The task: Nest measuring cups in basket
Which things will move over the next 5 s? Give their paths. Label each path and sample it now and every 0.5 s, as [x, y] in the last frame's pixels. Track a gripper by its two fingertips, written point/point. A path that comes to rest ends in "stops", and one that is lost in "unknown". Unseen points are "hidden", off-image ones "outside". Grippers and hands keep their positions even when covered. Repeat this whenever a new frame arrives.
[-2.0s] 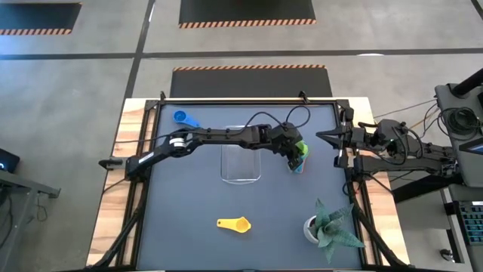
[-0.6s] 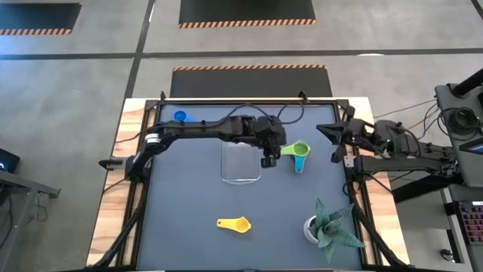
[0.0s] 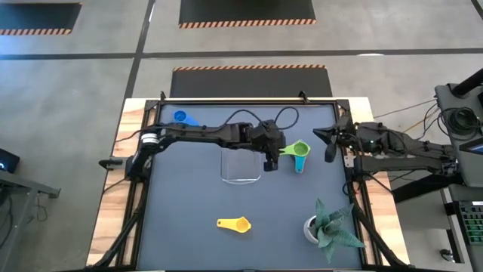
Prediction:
robot's left gripper: [283, 147]/[284, 151] [269, 143]/[270, 147] [246, 140]/[247, 144] [234, 133]/[235, 137] stops
robot's right gripper: [309, 132]/[309, 132] [301, 127]/[301, 127] [289, 123]/[289, 123] [280, 131]/[280, 131] [278, 138]/[278, 138] [277, 143]/[277, 143] [279, 147]/[279, 147] [281, 155]/[281, 155] [286, 162]/[286, 162] [288, 162]/[288, 162] [287, 153]/[287, 153]

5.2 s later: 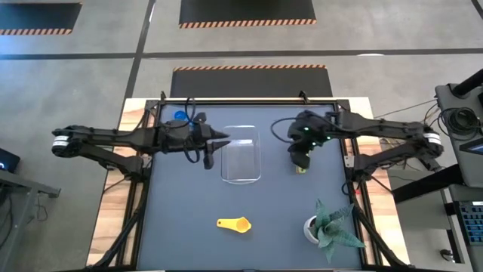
blue measuring cup: [185, 119] [185, 119] [185, 119] [185, 119] [185, 119] [185, 119] [185, 119] [185, 119] hidden [210, 110] [238, 132]
robot's left gripper: [229, 137]/[230, 141] [202, 132]/[204, 135] [194, 135]/[196, 138] [191, 119]/[193, 123] [190, 120]/[190, 124] [190, 116]/[189, 125] [191, 118]/[190, 126] [191, 121]/[191, 123] [191, 115]/[191, 115] [206, 103]/[206, 103] [240, 130]/[240, 130]

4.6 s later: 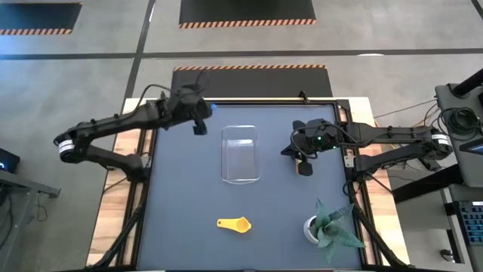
blue measuring cup: [210, 110] [244, 138] [271, 147] [283, 150] [296, 153] [304, 154] [304, 151] stops
robot's left gripper: [212, 105]/[212, 105] [246, 136]/[246, 136] [273, 148]/[273, 148] [293, 156]/[293, 156] [305, 161]/[305, 161] [309, 155]/[309, 155] [309, 151]/[309, 151] [308, 148]/[308, 148] [307, 148]/[307, 148] [306, 148]/[306, 150] [306, 153]/[306, 155]
robot's right gripper: [282, 153]/[282, 153] [292, 150]/[292, 150] [305, 150]/[305, 149] [314, 152]/[314, 151] [320, 153]/[320, 153] stops

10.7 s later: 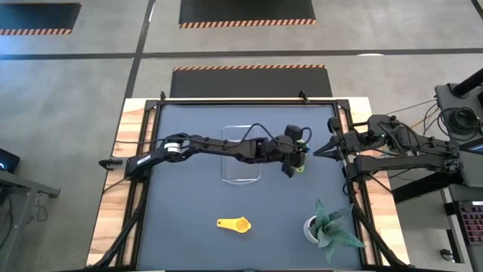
robot's left gripper: [309, 149]/[309, 149] [310, 151]/[310, 151] [309, 155]/[309, 155] [307, 154]/[307, 154] [306, 153]/[306, 154] [303, 153]/[302, 159] [305, 148]/[303, 157] [271, 148]/[273, 157] [223, 137]/[227, 146] [205, 131]/[210, 141] [205, 130]/[210, 140]
robot's right gripper: [319, 154]/[319, 154] [319, 154]/[319, 154] [319, 154]/[319, 154] [319, 154]/[319, 153] [319, 153]/[319, 153] [319, 153]/[319, 153] [317, 148]/[317, 148] [308, 147]/[308, 147] [302, 149]/[302, 149] [310, 142]/[310, 142] [304, 158]/[304, 158]

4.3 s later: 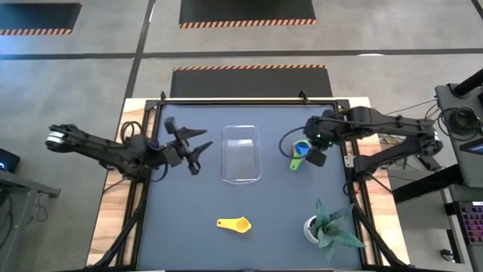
blue measuring cup: [303, 150] [303, 150] [303, 150] [303, 150] [301, 152] [298, 159] [300, 155] [298, 154] [296, 154] [291, 152] [278, 144]
green measuring cup: [300, 153] [300, 153] [300, 153] [299, 153] [297, 156] [294, 164] stops
robot's left gripper: [208, 132]/[212, 142] [205, 131]/[210, 140] [205, 130]/[210, 139] [205, 130]/[210, 139] [205, 130]/[210, 139] [205, 130]/[210, 139] [205, 130]/[210, 139] [205, 130]/[210, 140] [206, 130]/[210, 140] [207, 132]/[211, 142] [234, 137]/[234, 147]
robot's right gripper: [309, 142]/[309, 142] [306, 151]/[306, 151] [301, 164]/[302, 158] [299, 164]/[301, 158] [300, 158]/[300, 157] [300, 153]/[300, 153] [302, 150]/[302, 150] [302, 147]/[302, 147] [298, 153]/[298, 153] stops

